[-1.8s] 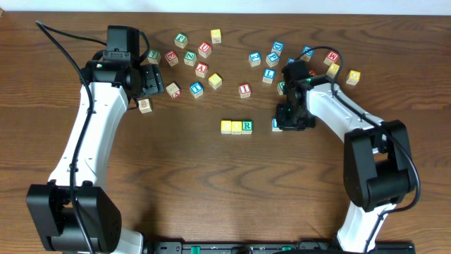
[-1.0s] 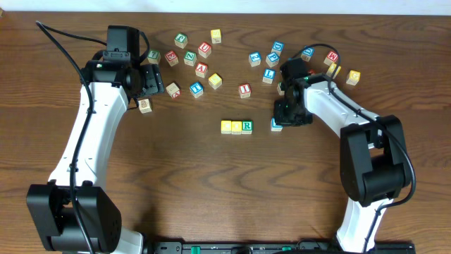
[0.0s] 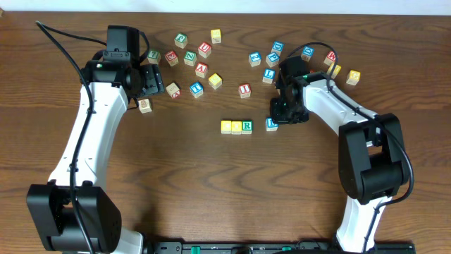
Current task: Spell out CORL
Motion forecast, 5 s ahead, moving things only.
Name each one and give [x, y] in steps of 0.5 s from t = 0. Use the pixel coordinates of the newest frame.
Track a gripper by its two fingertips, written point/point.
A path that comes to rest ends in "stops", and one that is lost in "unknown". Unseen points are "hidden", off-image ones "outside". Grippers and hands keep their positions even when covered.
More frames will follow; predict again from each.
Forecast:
blue L letter block: [271, 124] [266, 126] [261, 127] [261, 127] [259, 128] [258, 128] [256, 128] [256, 128] [256, 128] hidden hidden
robot's right gripper: [278, 120]/[279, 120] [273, 124]/[276, 124] [268, 128]/[271, 129] [268, 128]/[270, 129] [266, 129]/[269, 129] [263, 130]/[266, 130] [266, 123]/[269, 123] [265, 131]/[265, 131] [247, 132]/[248, 132] [248, 136]/[249, 136] [252, 141]/[253, 141]

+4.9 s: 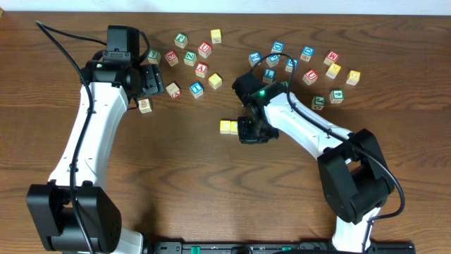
robot's right gripper: [251, 141]/[253, 141] [253, 140]/[255, 140] [253, 139]/[255, 139] [255, 137]/[256, 137] [254, 136]/[256, 136] [254, 135]/[255, 135] [255, 124]/[259, 124] [300, 91]/[317, 93] [306, 88]/[339, 94] [309, 84]/[346, 91] [323, 83]/[364, 90]

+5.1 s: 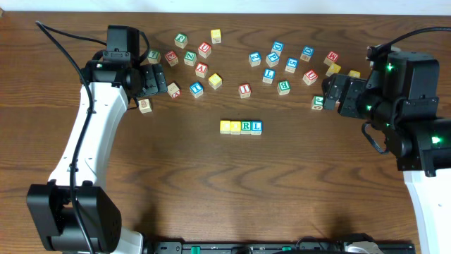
robot's left gripper: [123, 90]/[157, 81] [123, 90]/[157, 81] [123, 90]/[157, 81] [123, 90]/[157, 81] [123, 90]/[157, 81] [123, 90]/[157, 81] [112, 84]/[149, 74] [91, 99]/[129, 86] [100, 143]/[137, 134] [104, 149]/[141, 142] [104, 149]/[142, 142]
robot's right gripper: [324, 83]/[365, 89] [347, 72]/[394, 77] [351, 112]/[395, 116] [336, 136]/[375, 139] [330, 142]/[367, 145] stops

